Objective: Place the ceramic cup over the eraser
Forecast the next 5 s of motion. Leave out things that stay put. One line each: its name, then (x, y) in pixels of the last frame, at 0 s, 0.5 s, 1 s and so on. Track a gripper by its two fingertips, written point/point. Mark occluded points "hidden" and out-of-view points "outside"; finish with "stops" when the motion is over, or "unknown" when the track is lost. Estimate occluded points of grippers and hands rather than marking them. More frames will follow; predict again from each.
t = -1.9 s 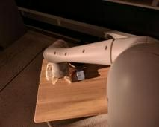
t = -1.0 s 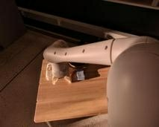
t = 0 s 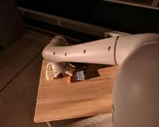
robot's right gripper: (56, 77)/(72, 74) (57, 67)/(72, 63) (56, 65)/(71, 61) (57, 60)/(71, 57) (58, 58)/(72, 55) (59, 54)/(72, 52) (58, 57)/(70, 54) (58, 57)/(70, 54) (55, 58)/(67, 54) (58, 57)/(69, 54) (57, 59)/(68, 56)

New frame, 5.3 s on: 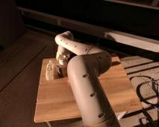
white ceramic cup: (63, 61) (63, 61) (62, 57) (61, 53) (62, 54) (55, 61) (51, 66) (54, 66) (58, 66) (58, 64) (58, 65)
robot's right gripper: (58, 60)/(68, 58) (62, 58)/(64, 58) (62, 52)/(62, 52) (61, 50)/(62, 50) (62, 51)/(63, 50) (54, 56)/(55, 56) (52, 60)/(53, 60) (55, 61)/(56, 61) (58, 60)/(59, 60) (58, 59)/(59, 59) (59, 61)/(60, 61)

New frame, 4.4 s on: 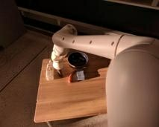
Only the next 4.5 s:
white ceramic cup: (58, 63) (58, 65) (58, 66) (58, 68) (59, 70) (60, 72) (63, 71) (60, 71) stops
robot's right gripper: (58, 58)/(59, 58) (58, 61)/(59, 61) (58, 61)/(59, 60) (57, 63)/(58, 62) (58, 66)/(59, 65) (59, 67)/(60, 67) (62, 66)/(63, 66) (56, 68)/(63, 65) (54, 70)/(66, 65) (54, 70)/(66, 65)

